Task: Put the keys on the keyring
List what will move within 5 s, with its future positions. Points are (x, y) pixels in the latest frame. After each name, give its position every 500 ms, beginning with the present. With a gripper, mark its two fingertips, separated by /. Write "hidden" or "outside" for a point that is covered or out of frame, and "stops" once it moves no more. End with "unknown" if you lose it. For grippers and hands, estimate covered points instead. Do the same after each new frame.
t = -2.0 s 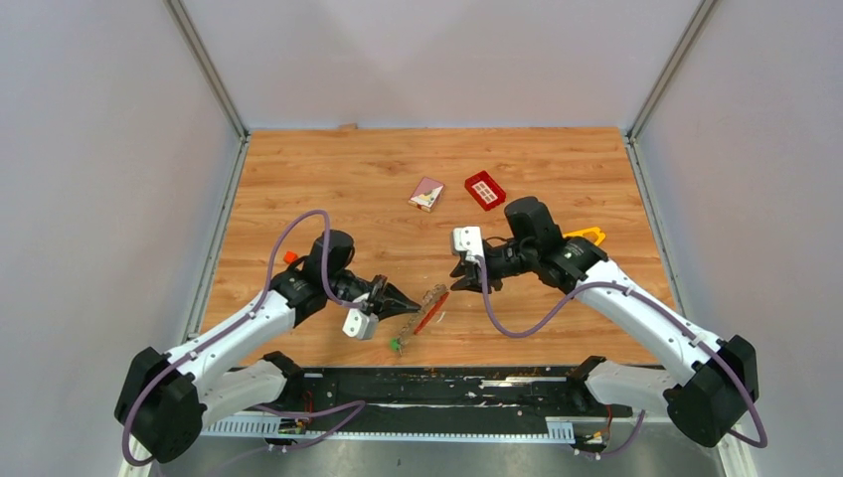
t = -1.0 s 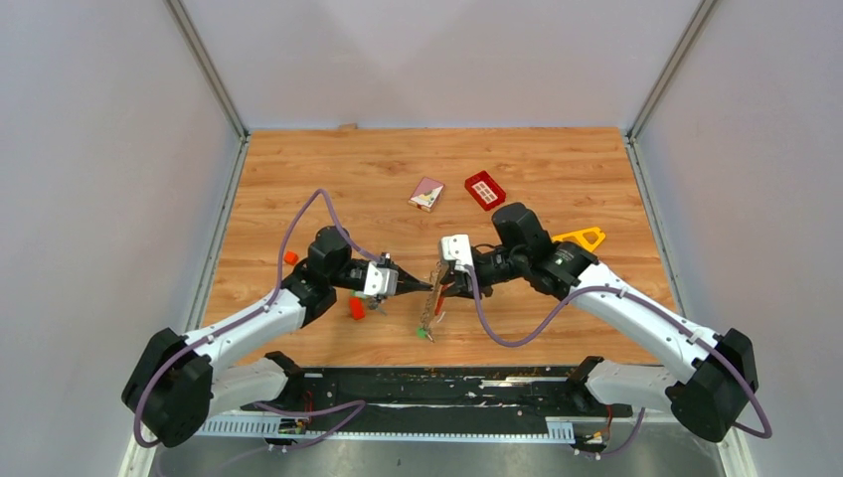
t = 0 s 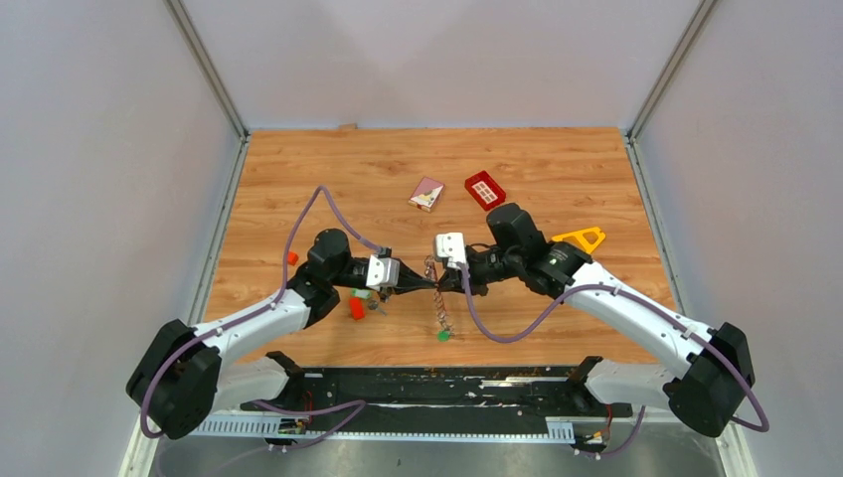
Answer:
large keyring with red handle and metal clips: (437, 293) (438, 295) (450, 290) (456, 283) (444, 279) stops
key with bright green tag: (444, 335) (437, 333) (446, 331) hidden (448, 324) (447, 324) (445, 323) (440, 323) (436, 324) (436, 324) (429, 320)
robot's left gripper: (436, 286)/(436, 286) (437, 286)/(436, 291) (433, 277)/(426, 303) (429, 278)/(424, 301) (432, 281)/(430, 294) (435, 269)/(434, 279) (438, 271)/(437, 280) (442, 271)/(441, 278) stops
robot's right gripper: (437, 290)/(437, 286) (442, 290)/(442, 289) (455, 290)/(455, 288) (463, 280)/(463, 278) (448, 277)/(448, 276) (447, 274)/(447, 273) (444, 276)/(444, 274) (443, 274)/(443, 273) (443, 274)/(443, 269) (444, 276)/(443, 264) (440, 281)/(440, 273)

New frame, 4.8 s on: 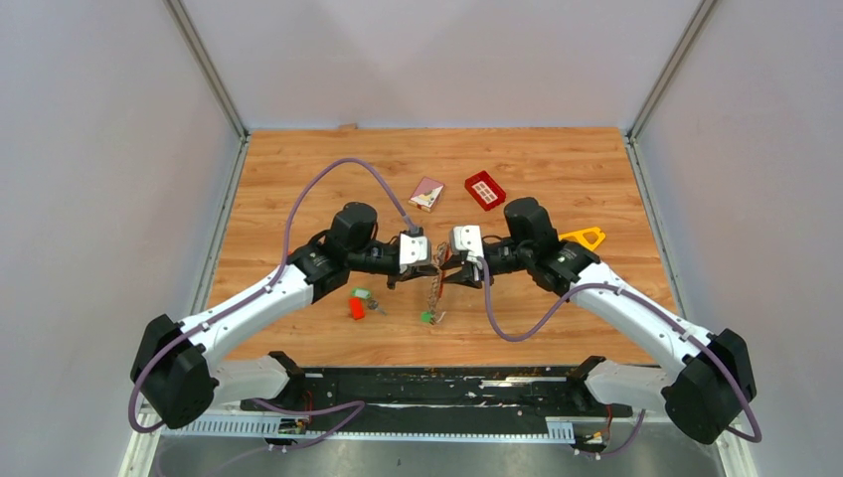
large keyring with red handle and metal clips: (439, 278) (439, 280) (439, 280) (445, 276) (464, 266) stops
key with bright green tag: (428, 318) (434, 323) (439, 323) (444, 318) (459, 309) stops
robot's left gripper: (438, 273)/(438, 273) (438, 274)/(438, 274) (438, 275)/(438, 275) (429, 263)/(427, 289) (379, 276)/(377, 301) (377, 287)/(370, 306) (377, 288)/(369, 305) (373, 293)/(365, 307) (370, 296)/(366, 303) (371, 302)/(371, 302) (374, 296)/(374, 296)
robot's right gripper: (441, 281)/(440, 270) (440, 279)/(440, 274) (440, 275)/(440, 274) (445, 274)/(445, 272) (467, 260)/(467, 259) stops

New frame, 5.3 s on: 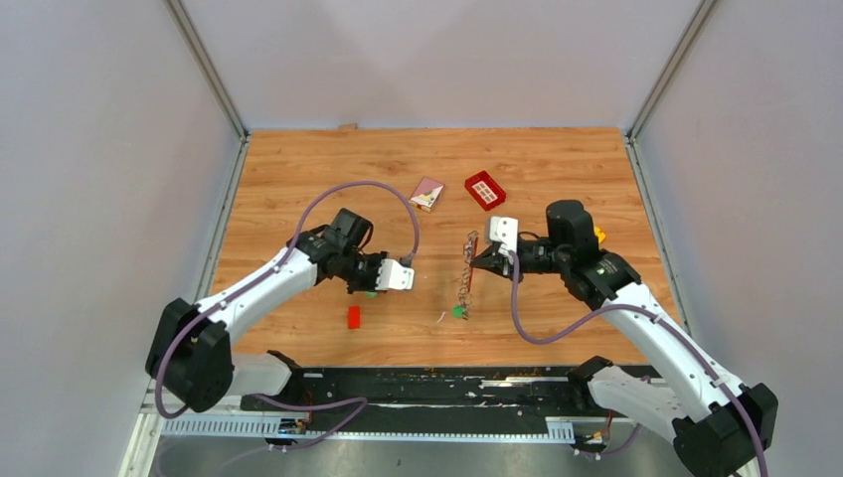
large keyring with red handle and metal clips: (468, 269) (449, 280) (439, 283) (435, 293) (437, 303) (437, 306) stops
key with bright green tag: (458, 312) (446, 323) (438, 326) (437, 337) (443, 344) (444, 347) stops
key with pale green tag: (373, 293) (405, 274) (423, 280) (425, 289) (420, 291) (421, 298) (426, 302) stops
robot's left gripper: (382, 286)/(382, 286) (409, 265)/(409, 265) (425, 274)/(425, 274) (426, 283)/(426, 283) (421, 286)/(421, 286) (422, 295)/(422, 295) (429, 299)/(429, 299) (428, 296)/(428, 296) (430, 300)/(430, 300) stops
robot's right gripper: (470, 263)/(471, 262) (453, 277)/(453, 275) (443, 277)/(443, 276) (439, 288)/(439, 287) (441, 299)/(440, 298) stops

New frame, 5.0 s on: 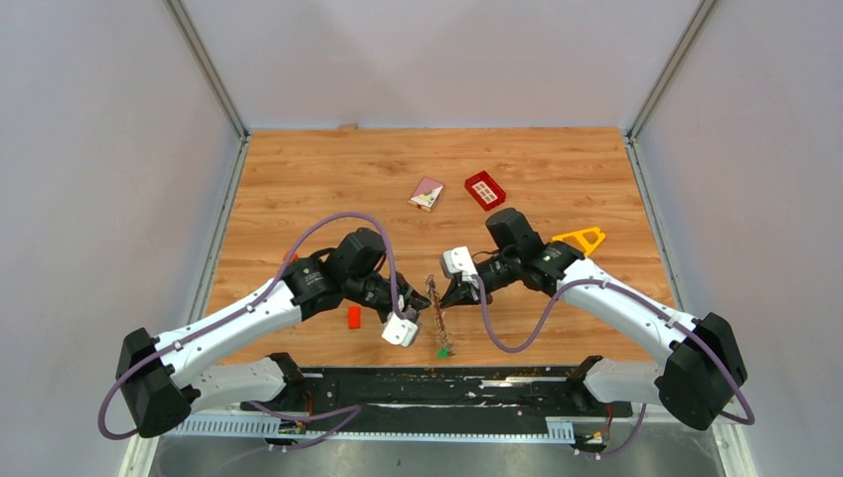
large keyring with red handle and metal clips: (437, 311) (438, 311) (439, 311) (439, 311) (439, 312) (439, 313) (439, 314) (436, 305) (435, 292) (441, 279) (441, 277)
key with bright green tag: (444, 353) (444, 353) (445, 353) (445, 354) (445, 355) (447, 355) (450, 353) (448, 345) (445, 330) (441, 320) (442, 322)
key with pale green tag: (429, 302) (429, 296) (429, 295) (430, 297) (430, 299) (431, 302) (431, 307) (430, 302) (431, 291) (435, 278) (435, 274)
robot's left gripper: (429, 306)/(429, 306) (428, 307)/(428, 307) (428, 307)/(428, 307) (428, 307)/(428, 307) (428, 308)/(428, 308) (428, 312)/(428, 312) (427, 314)/(427, 314) (429, 310)/(429, 310) (431, 297)/(431, 298) (430, 273)/(423, 297) (435, 264)/(433, 280)
robot's right gripper: (440, 305)/(440, 304) (440, 303)/(440, 302) (440, 303)/(440, 301) (441, 302)/(440, 301) (441, 303)/(441, 301) (440, 304)/(440, 303) (440, 303)/(440, 302) (438, 296)/(437, 295) (438, 283)/(438, 282) (443, 272)/(443, 270) (444, 268)/(444, 267)

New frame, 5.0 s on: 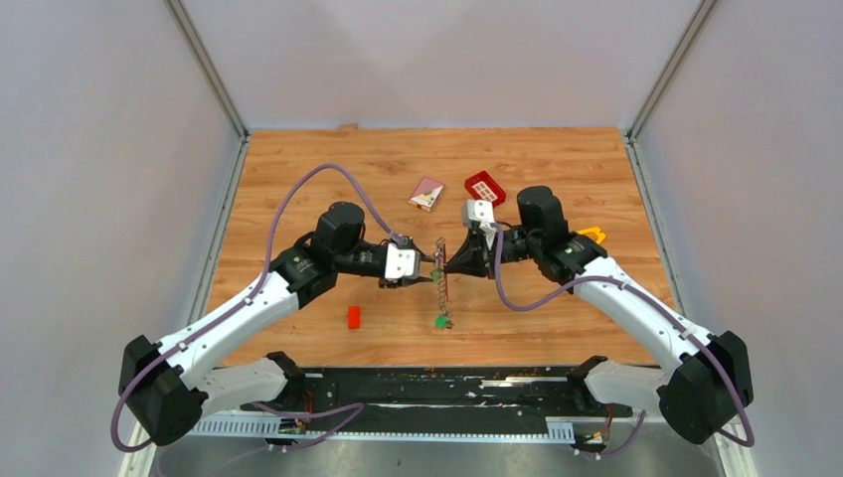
robot's left gripper: (434, 263)/(433, 280) (437, 264)/(436, 280) (440, 265)/(440, 278) (442, 267)/(442, 267) (440, 263)/(440, 263) (431, 263)/(431, 263) (434, 269)/(434, 269) (436, 268)/(436, 268) (436, 256)/(436, 261) (440, 252)/(440, 259) (439, 248)/(440, 253)

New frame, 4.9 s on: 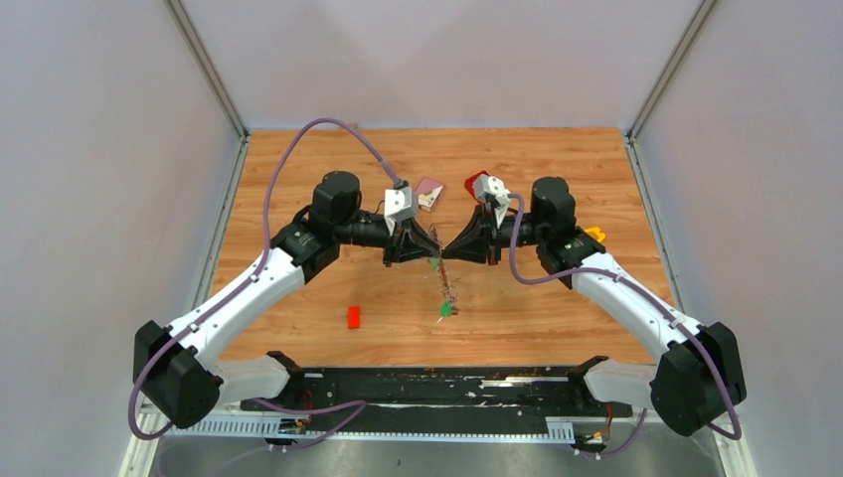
key with bright green tag: (448, 310) (440, 311) (438, 307) (435, 307) (436, 316) (441, 314) (439, 316) (441, 303) (439, 304) (437, 304) (427, 304)

